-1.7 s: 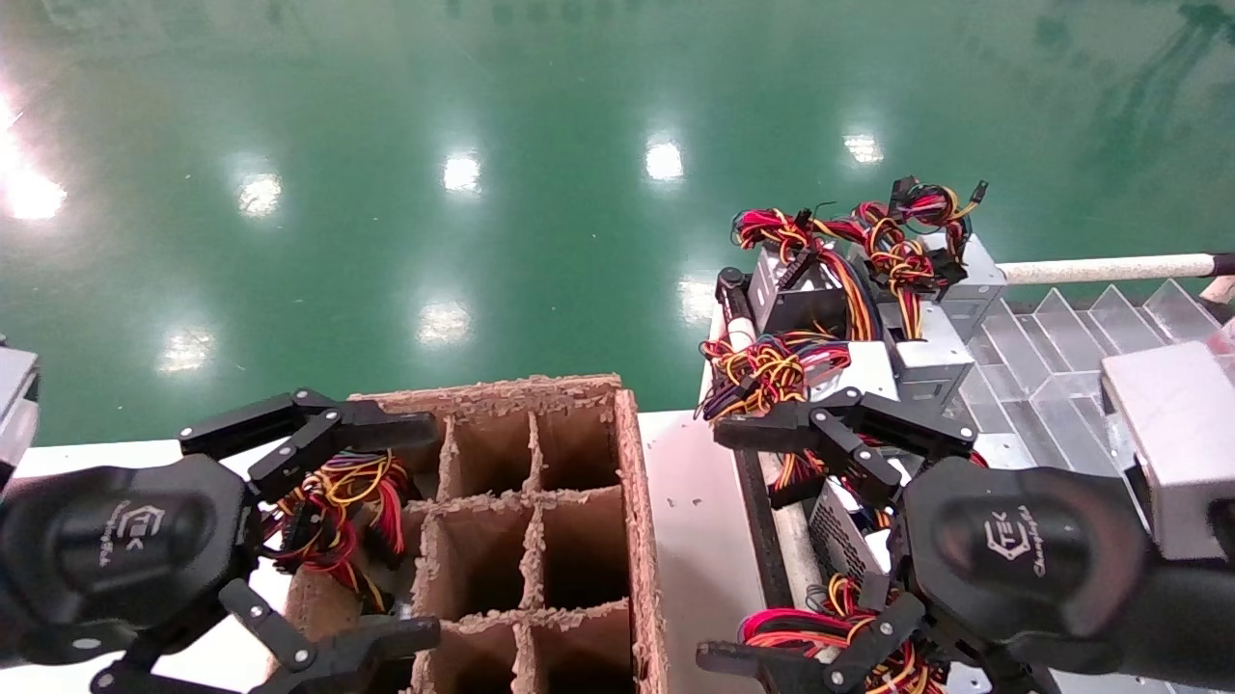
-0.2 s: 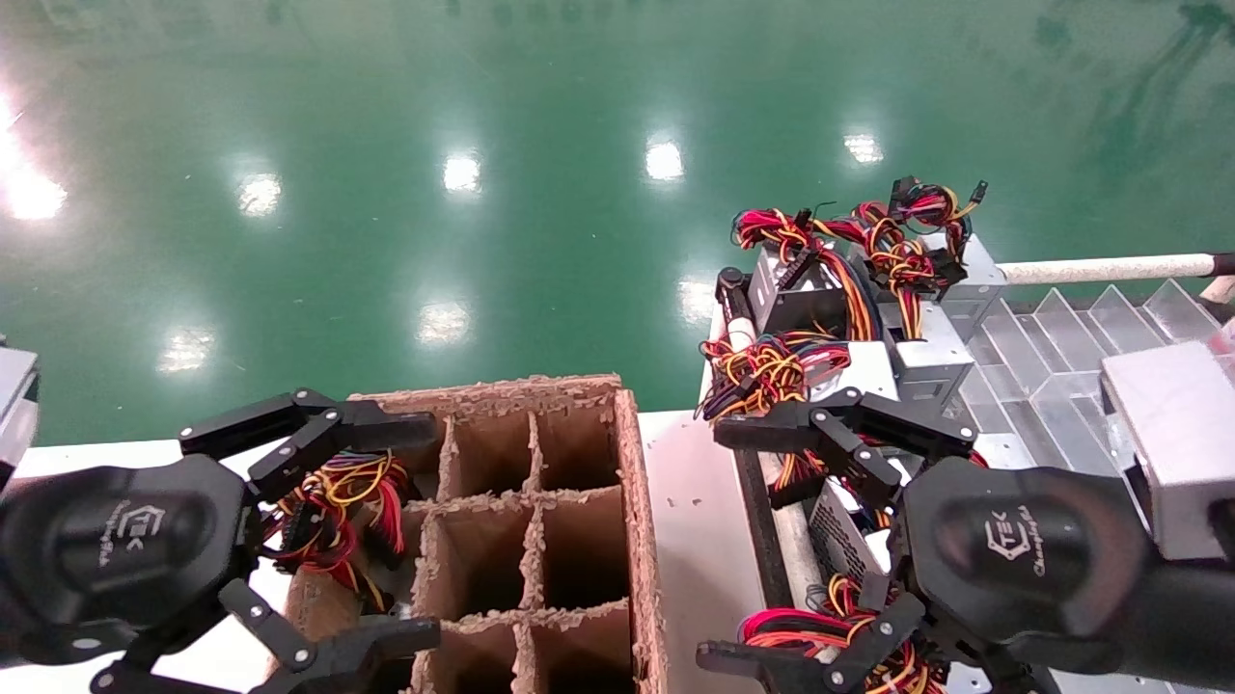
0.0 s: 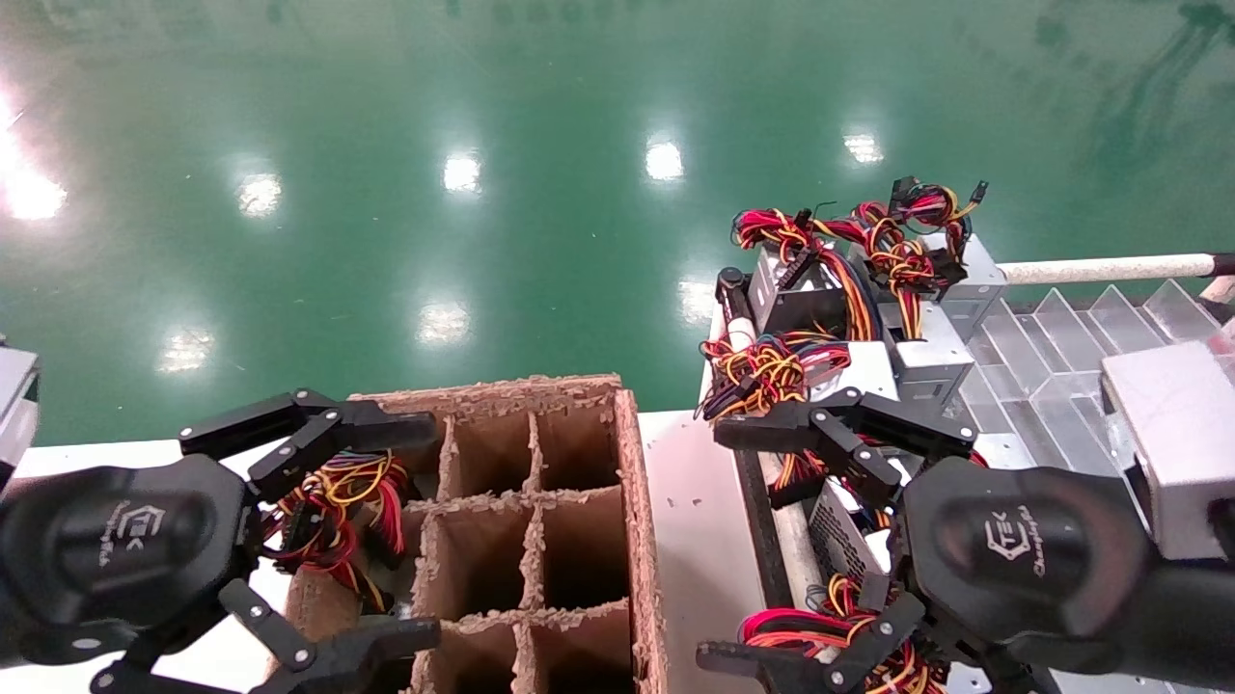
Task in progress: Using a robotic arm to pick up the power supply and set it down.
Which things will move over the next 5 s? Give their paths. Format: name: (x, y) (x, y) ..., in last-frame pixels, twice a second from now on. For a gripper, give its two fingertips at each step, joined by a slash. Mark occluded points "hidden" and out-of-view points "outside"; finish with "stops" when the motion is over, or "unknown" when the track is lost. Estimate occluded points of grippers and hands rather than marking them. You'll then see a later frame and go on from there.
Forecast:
gray power supply with colored cables: (380, 505) (380, 505) (380, 505) (380, 505) (380, 505) (380, 505) (380, 505) (380, 505) (382, 499) (387, 477) (413, 421)
robot's left gripper: (432, 633)/(436, 434) (436, 628)/(439, 437) (454, 596)/(454, 456) (470, 550)/(469, 491) (473, 526)/(473, 513) stops
robot's right gripper: (716, 677)/(718, 495) (688, 644)/(697, 483) (572, 473)/(598, 374) (471, 409)/(509, 332) (395, 461)/(434, 375) (337, 498)/(381, 408) (325, 501)/(368, 420) (337, 488)/(364, 437) (348, 461)/(358, 442) (354, 413)/(358, 407) (327, 297)/(331, 292)

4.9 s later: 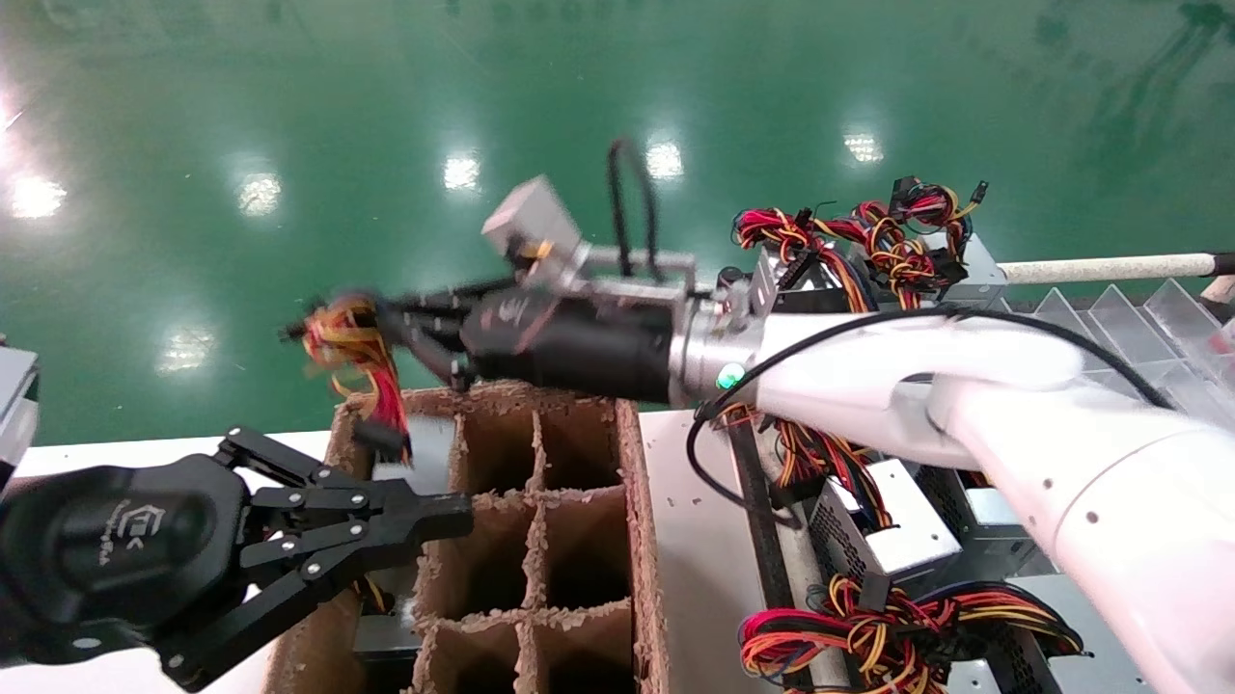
gray power supply with colored cables: (392, 440) (496, 349) (600, 259) (832, 224) (1167, 271) (1137, 316) (1097, 336) (1066, 334) (1038, 327) (1005, 320) (993, 328)
robot's right gripper: (333, 335)/(337, 330) (305, 61)/(311, 57) outside outside outside outside (1230, 166)/(1233, 162) (1135, 189)/(1139, 187) (1118, 164)/(1122, 162) (1014, 188)/(1017, 186) (984, 200)/(987, 198)

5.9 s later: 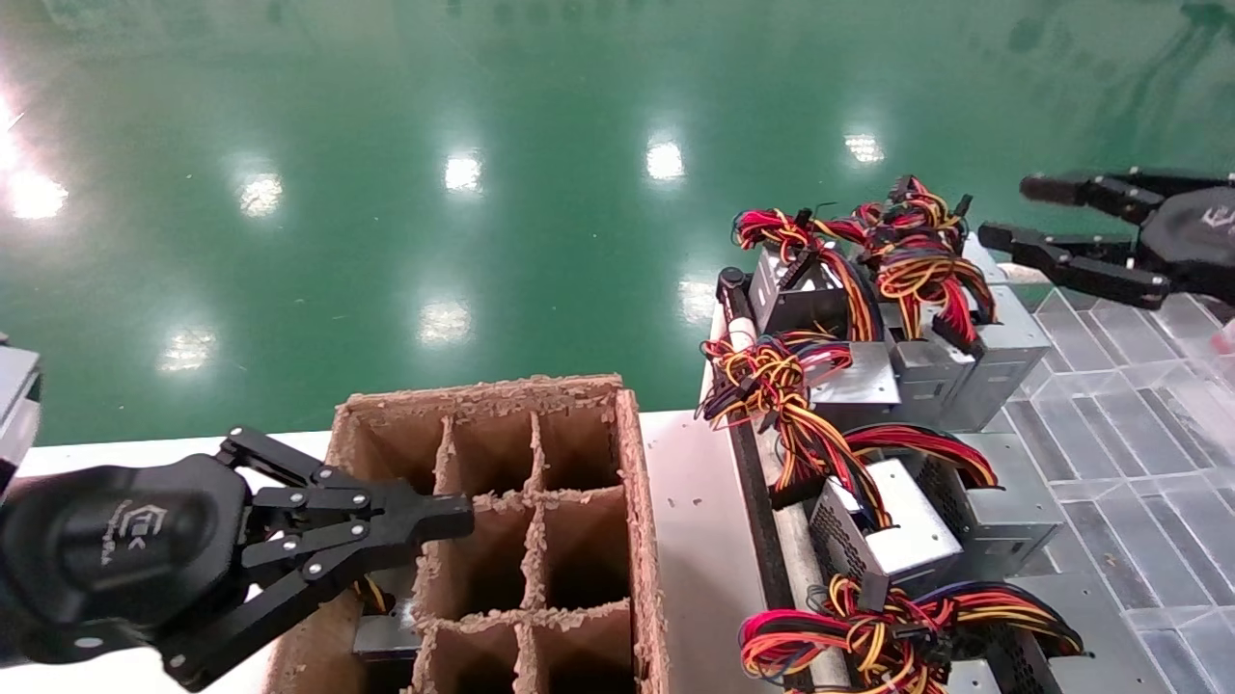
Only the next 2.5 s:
robot's left gripper: (473, 524)/(473, 514) (473, 524)/(473, 514) (473, 524)/(473, 514) (473, 528)/(472, 511) (468, 560)/(467, 483) (448, 607)/(449, 449)
robot's right gripper: (970, 232)/(988, 209) (930, 222)/(966, 162) (834, 321)/(862, 241) (770, 426)/(785, 322) (732, 559)/(738, 415) (716, 685)/(718, 500)

